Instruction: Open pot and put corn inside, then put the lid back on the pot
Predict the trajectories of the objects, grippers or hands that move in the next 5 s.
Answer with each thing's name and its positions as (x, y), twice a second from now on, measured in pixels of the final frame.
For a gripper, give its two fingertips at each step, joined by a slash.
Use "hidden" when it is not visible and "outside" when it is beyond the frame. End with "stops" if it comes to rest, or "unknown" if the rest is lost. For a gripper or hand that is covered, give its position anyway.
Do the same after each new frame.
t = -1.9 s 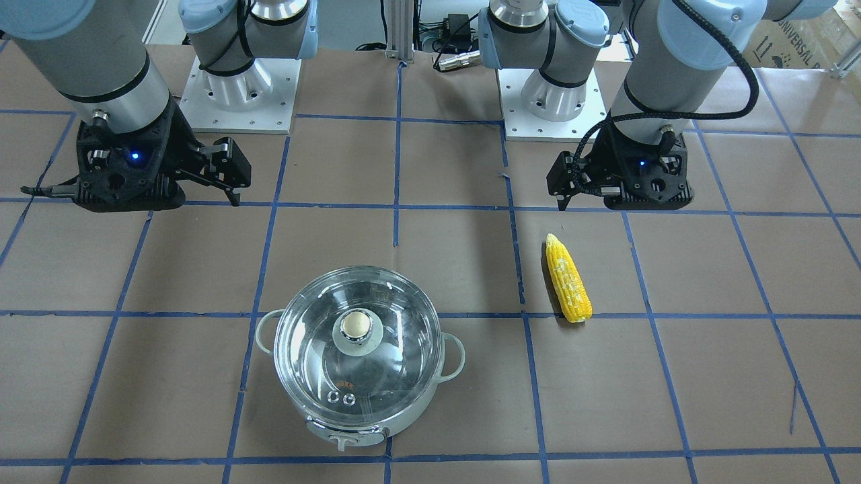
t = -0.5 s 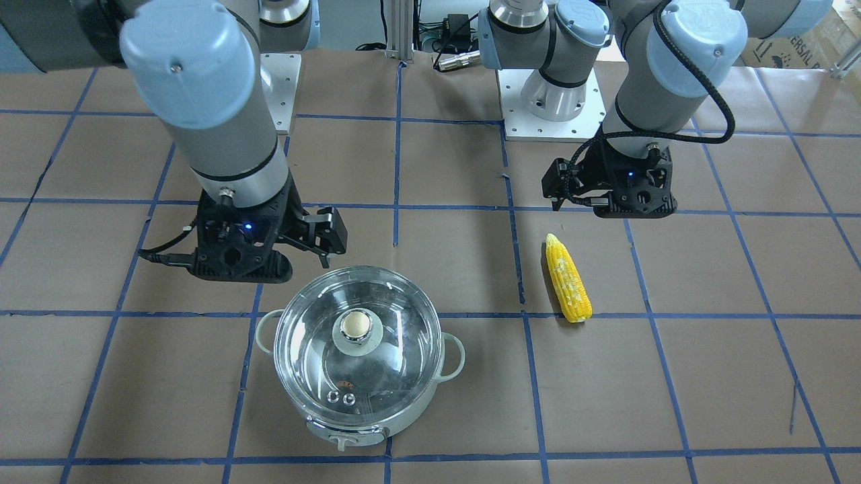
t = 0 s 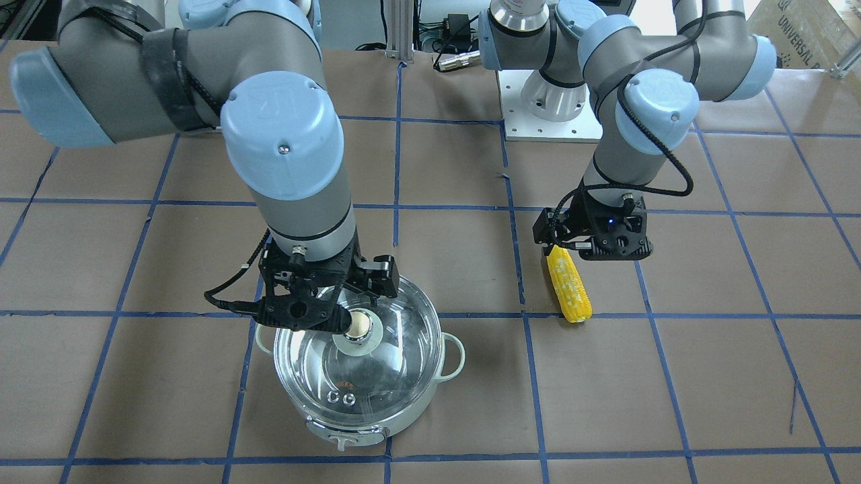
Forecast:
glass pot lid: (358, 340) (358, 340) (358, 340) (361, 344) (347, 346) (266, 346) (184, 346) (137, 338) (132, 321) (126, 304) (140, 304)
yellow corn cob: (568, 280) (568, 280) (568, 280) (568, 280) (570, 278) (557, 268) (545, 258) (505, 269) (433, 304) (361, 339) (360, 346)
robot's left gripper: (596, 262)/(545, 264) (604, 278)/(557, 281) (599, 279)/(556, 283) (594, 288)/(553, 293) (588, 293)/(565, 296) (605, 275)/(592, 277) (582, 268)/(567, 270) (459, 303)/(442, 304) (373, 340)/(356, 338) (369, 345)/(353, 343) (377, 363)/(338, 359)
robot's right gripper: (382, 309)/(317, 301) (398, 321)/(337, 312) (394, 330)/(334, 320) (382, 329)/(342, 323) (378, 331)/(344, 326) (319, 318)/(280, 316) (171, 325)/(128, 329) (130, 316)/(89, 321) (127, 292)/(89, 296) (130, 285)/(93, 288) (129, 286)/(91, 289)

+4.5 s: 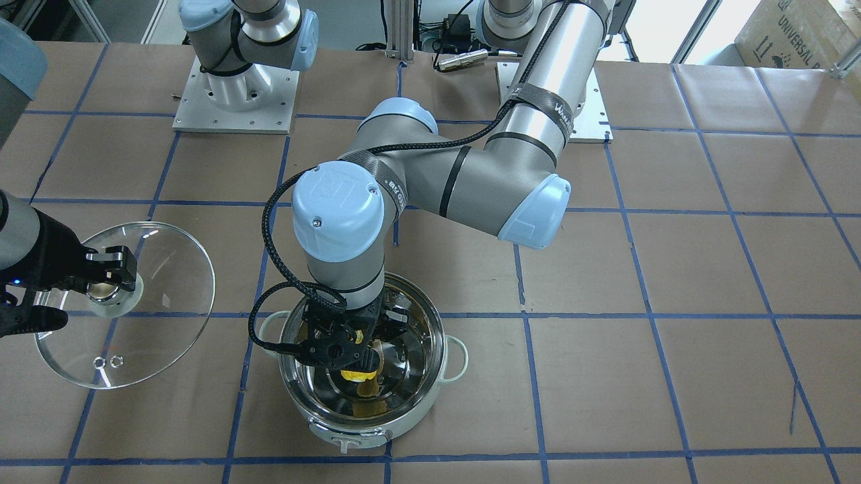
glass pot lid: (126, 304) (140, 304) (153, 305) (167, 305) (234, 319) (301, 334) (352, 344) (361, 342) stops
yellow corn cob: (361, 339) (360, 346) (360, 352) stops
robot's left gripper: (369, 345)/(353, 343) (377, 363)/(338, 359) (396, 367)/(334, 361) (481, 348)/(419, 340) (606, 259)/(547, 258) (626, 199)/(569, 200) stops
robot's right gripper: (130, 285)/(93, 288) (129, 286)/(91, 289) (128, 281)/(90, 284) (176, 279)/(136, 283) (246, 292)/(207, 292) (336, 323)/(300, 322) (366, 328)/(332, 325) (374, 326)/(341, 322) stops

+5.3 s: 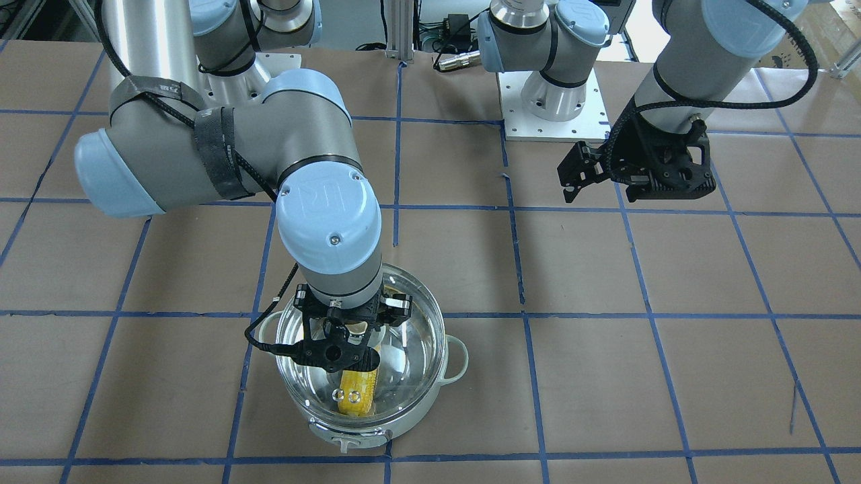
robot's left gripper: (626, 198)/(569, 199) (639, 194)/(580, 197) stops
robot's right gripper: (375, 325)/(342, 321) (374, 327)/(341, 323) (376, 329)/(338, 325) (381, 334)/(316, 329) (338, 344)/(271, 346) (292, 326)/(235, 330) (270, 316)/(258, 317) (273, 316)/(265, 316) (280, 316)/(272, 317) (283, 315)/(275, 316) (272, 303)/(259, 304)

